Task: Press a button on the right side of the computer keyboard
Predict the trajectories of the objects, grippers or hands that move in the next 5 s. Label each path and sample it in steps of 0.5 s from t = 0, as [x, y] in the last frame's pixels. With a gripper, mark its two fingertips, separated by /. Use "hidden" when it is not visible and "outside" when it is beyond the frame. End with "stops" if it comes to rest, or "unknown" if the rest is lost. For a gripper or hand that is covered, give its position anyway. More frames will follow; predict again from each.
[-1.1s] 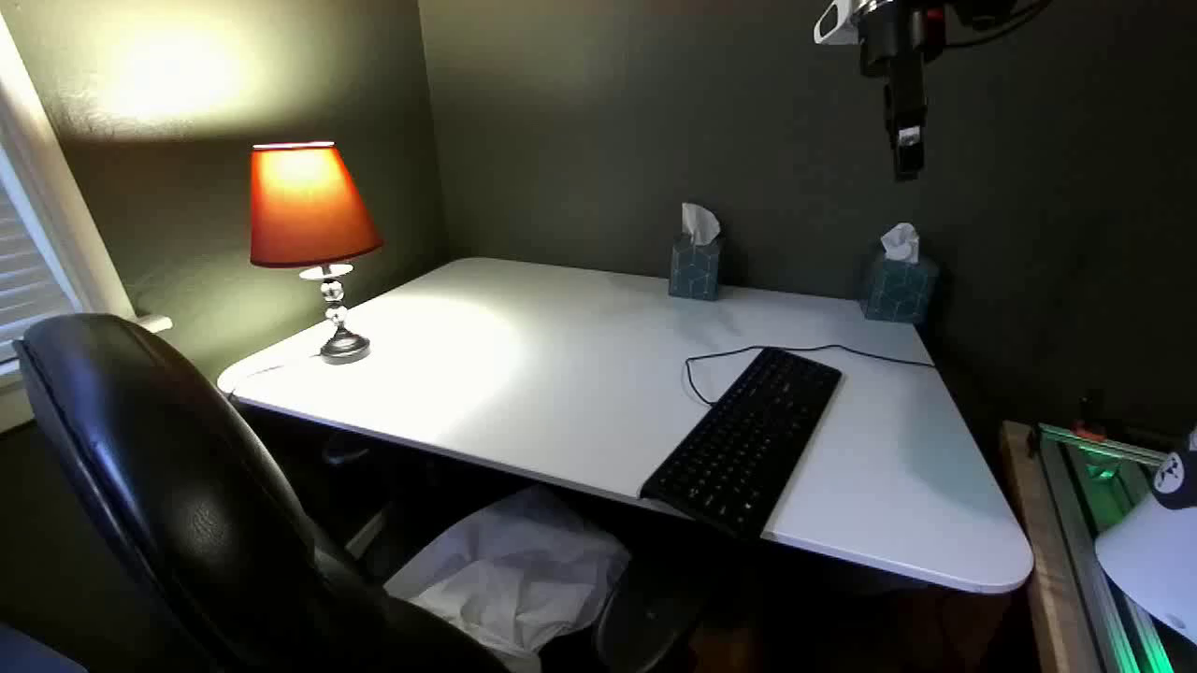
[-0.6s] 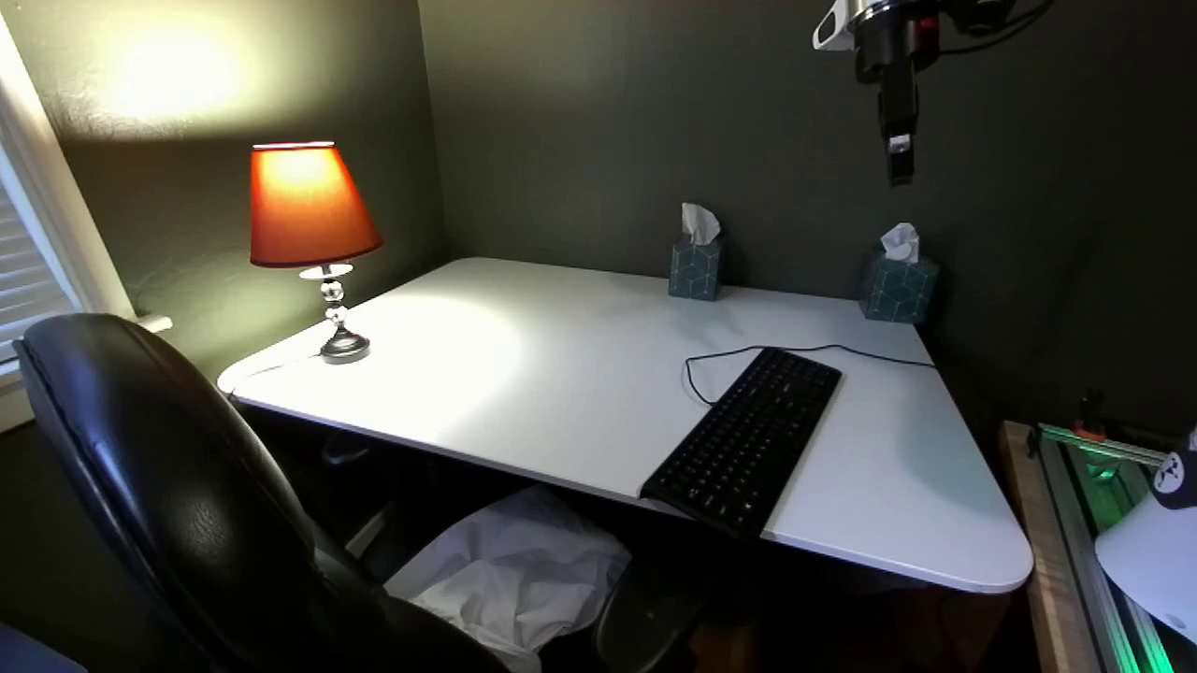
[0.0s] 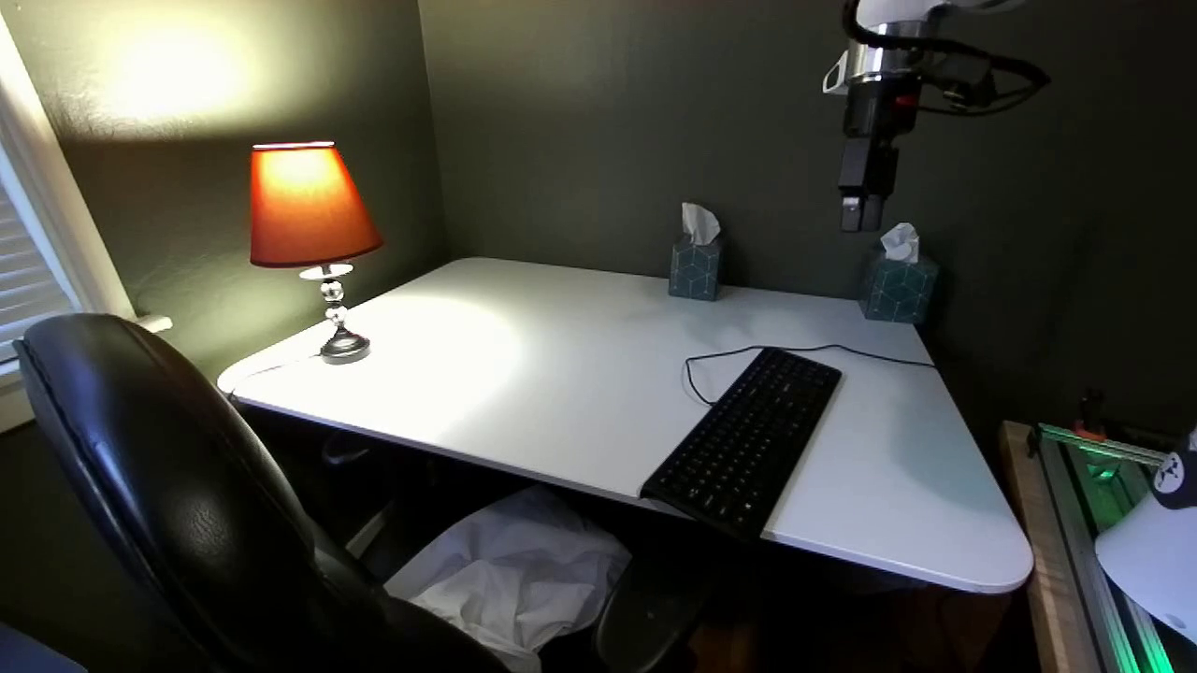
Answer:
gripper: [869, 231]/[852, 233] [862, 274]/[831, 273] [841, 302]/[804, 300] [823, 323]/[806, 323] [823, 342]/[823, 342] [829, 351]/[829, 351] [825, 359]/[825, 359] [823, 362]/[823, 362] [820, 365]/[820, 365] stops

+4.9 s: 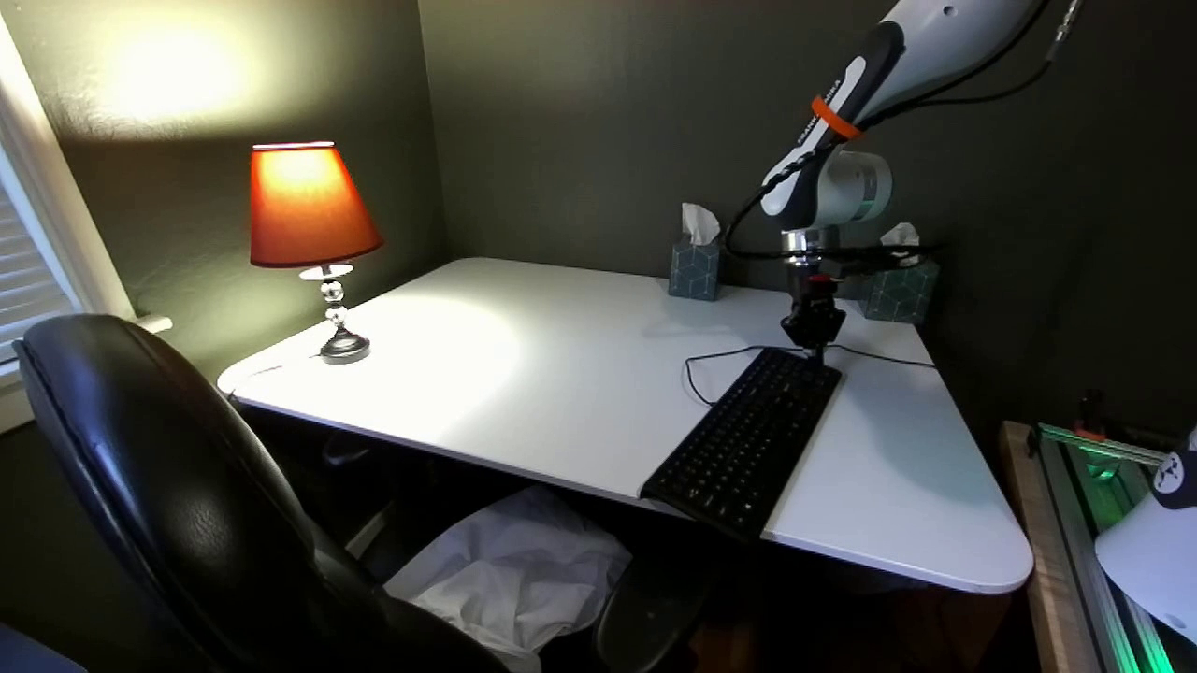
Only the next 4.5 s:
gripper: [816, 369]/[816, 369] [814, 371]/[814, 371] [815, 371]/[815, 371] [815, 370]/[815, 370] [815, 370]/[815, 370] [815, 370]/[815, 370] [815, 367]/[815, 367] [820, 351]/[816, 352] [830, 331]/[809, 335] [832, 309]/[804, 318]

